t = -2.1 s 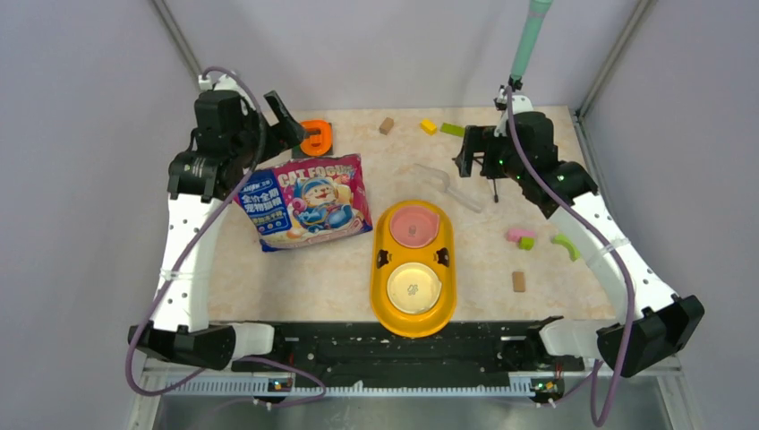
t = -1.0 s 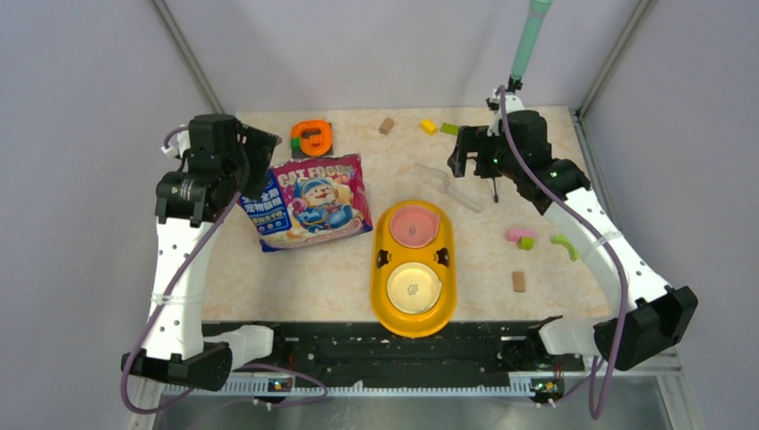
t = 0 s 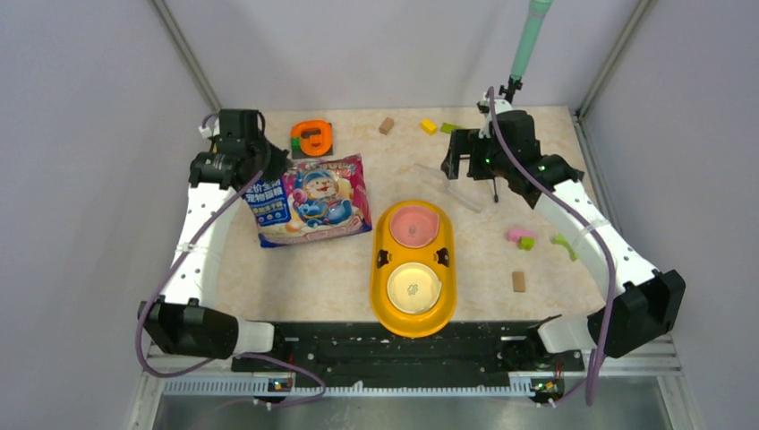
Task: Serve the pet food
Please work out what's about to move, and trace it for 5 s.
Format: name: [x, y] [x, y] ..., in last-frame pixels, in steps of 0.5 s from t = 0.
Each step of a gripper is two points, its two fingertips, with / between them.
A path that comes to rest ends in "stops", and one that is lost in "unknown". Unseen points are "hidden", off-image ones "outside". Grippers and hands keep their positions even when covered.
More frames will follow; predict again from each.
cat food bag: [308, 201] [312, 189] [319, 186] [319, 186] [319, 186] [320, 187] [318, 191] [303, 190] [313, 195] [314, 195] [322, 195]
robot's left gripper: [290, 162]/[290, 162] [297, 138]/[297, 138] [293, 125]/[303, 116] [296, 128]/[322, 111] [281, 145]/[306, 126] [285, 150]/[310, 128] [302, 154]/[302, 154] [298, 163]/[298, 163] [283, 149]/[309, 145] [262, 153]/[294, 139] [321, 148]/[321, 148]
robot's right gripper: [443, 166]/[478, 163] [439, 170]/[473, 168] [427, 169]/[459, 165] [425, 169]/[456, 165] [425, 169]/[456, 165] [422, 170]/[453, 166] [421, 173]/[452, 170] [421, 174]/[452, 171] [402, 157]/[433, 153] [342, 137]/[371, 130] [354, 148]/[385, 143]

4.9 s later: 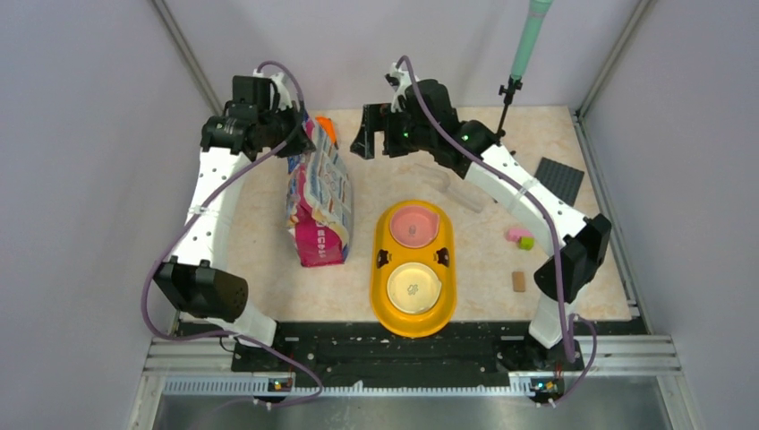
cat food bag: [319, 196] [339, 191] stops
robot's left gripper: [315, 148]/[315, 148] [350, 150]/[350, 150] [346, 137]/[367, 132] [301, 132]/[315, 121] [311, 146]/[323, 135] [316, 149]/[327, 138] [318, 150]/[328, 140] [319, 150]/[327, 141] [319, 150]/[327, 142] [325, 152]/[341, 140] [331, 154]/[337, 151]
robot's right gripper: [352, 148]/[383, 143] [368, 137]/[401, 134] [371, 128]/[407, 130] [350, 120]/[379, 124] [335, 137]/[362, 139] [333, 138]/[359, 141] [331, 138]/[359, 141] [330, 140]/[357, 142] [339, 144]/[344, 144] [341, 144]/[342, 144] [351, 148]/[352, 148]

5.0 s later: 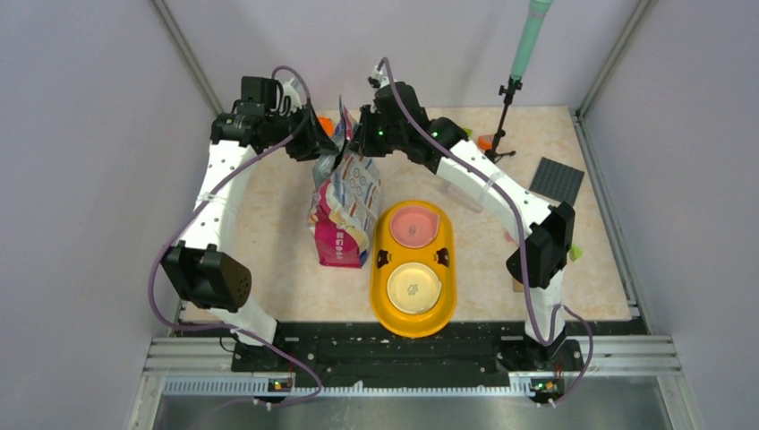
cat food bag: [345, 192] [344, 190] [342, 189] [341, 189] [340, 188] [326, 182] [337, 181] [339, 182] [309, 178] [294, 175] [305, 184]
robot's left gripper: [330, 154]/[338, 150] [313, 144]/[313, 144] [294, 147]/[315, 138] [294, 157]/[320, 149] [308, 164]/[308, 164] [291, 143]/[291, 143] [323, 139]/[323, 139] [330, 144]/[330, 144] [272, 132]/[272, 132] [269, 122]/[269, 122] [312, 140]/[312, 140]
robot's right gripper: [350, 147]/[351, 147] [365, 150]/[366, 150] [371, 149]/[381, 149] [347, 133]/[381, 132] [359, 155]/[360, 155] [349, 157]/[349, 157] [378, 165]/[378, 165] [380, 173]/[380, 173] [336, 162]/[336, 162] [325, 171]/[325, 171] [348, 192]/[353, 193]

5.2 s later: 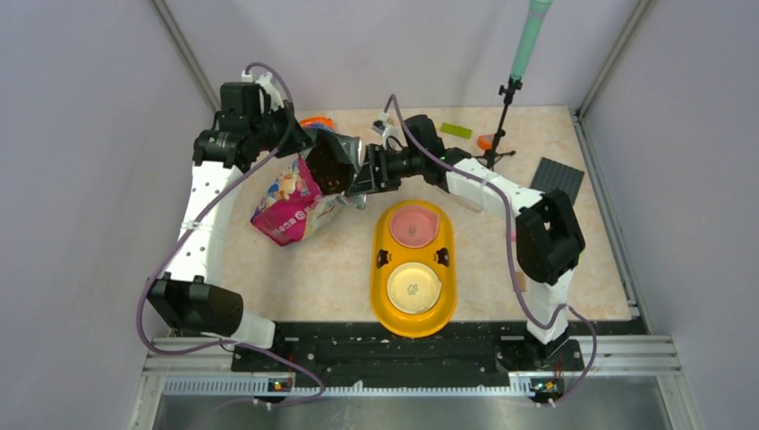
robot's left gripper: [315, 143]/[315, 143] [327, 155]/[327, 155] [320, 153]/[320, 153] [320, 151]/[320, 151] [321, 151]/[321, 151] [323, 151]/[323, 151] [323, 151]/[323, 151] [329, 153]/[329, 153] stops
robot's right gripper: [349, 192]/[362, 192] [386, 177]/[406, 168] [456, 187]/[477, 179] [450, 208]/[467, 198] [450, 200]/[454, 198] [453, 206]/[456, 206] [455, 209]/[469, 208] [459, 213]/[487, 206] [467, 201]/[498, 191] [471, 203]/[503, 193] [464, 225]/[492, 215]

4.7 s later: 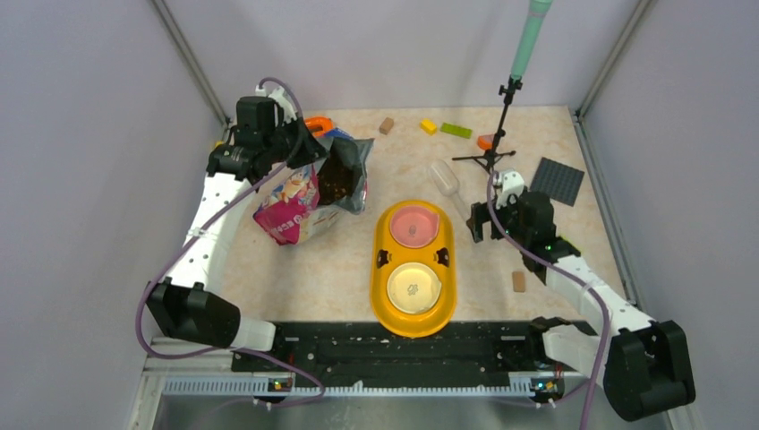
clear plastic scoop: [453, 191] [457, 191] [455, 191] [456, 194] [459, 200] [459, 208] [457, 216] [457, 220] [457, 218] [447, 207] [435, 178]
robot's left gripper: [329, 153]/[329, 153] [332, 157]/[332, 157] [330, 156]/[330, 156] [331, 155]/[331, 155] [331, 155]/[331, 155] [330, 155]/[330, 155] [330, 156]/[330, 156] [330, 157]/[330, 157] [326, 151]/[326, 151] [318, 139]/[318, 139] [314, 133]/[314, 133]
robot's right gripper: [468, 221]/[498, 209] [461, 217]/[489, 210] [455, 201]/[483, 200] [455, 209]/[479, 209] [459, 203]/[466, 203] [455, 219]/[466, 220] [453, 216]/[468, 219] [459, 218]/[466, 219] [459, 225]/[467, 225] [440, 218]/[448, 216] [446, 214]/[453, 211]

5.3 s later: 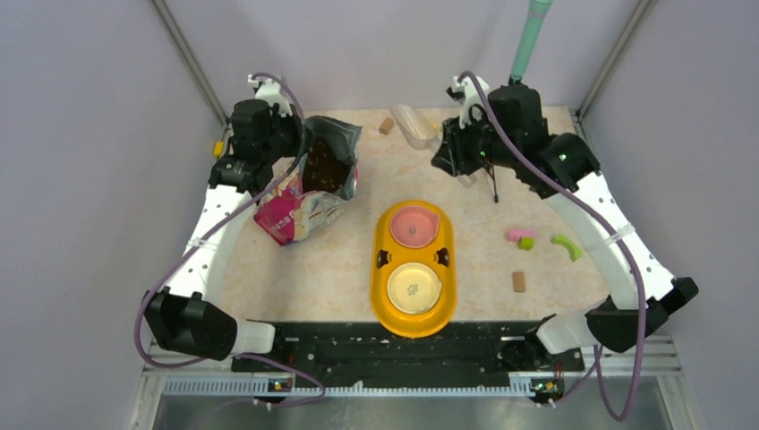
cat food bag: [307, 182] [312, 189] [339, 210] [314, 186] [311, 179] [320, 189] [325, 198] [323, 198] [316, 198] [308, 194] [306, 192]
clear plastic scoop: [431, 141] [372, 197] [380, 224] [353, 183] [352, 183] [359, 203] [362, 216] hidden hidden hidden [342, 203]
robot's left gripper: [315, 133]/[315, 133] [322, 142]/[322, 142] [361, 195]/[361, 195] [312, 141]/[312, 141] [323, 138]/[323, 138] [346, 186]/[346, 186] [345, 187]/[345, 187] [345, 183]/[345, 183] [341, 180]/[341, 180] [334, 175]/[334, 175] [328, 171]/[328, 171]
robot's right gripper: [434, 161]/[442, 156] [379, 214]/[384, 209] [403, 245]/[409, 242] [361, 204]/[367, 201] [361, 199]/[366, 197] [383, 225]/[389, 222] [383, 233]/[389, 228] [367, 226]/[373, 222] [346, 222]/[351, 218] [343, 219]/[348, 213] [353, 212]/[358, 205]

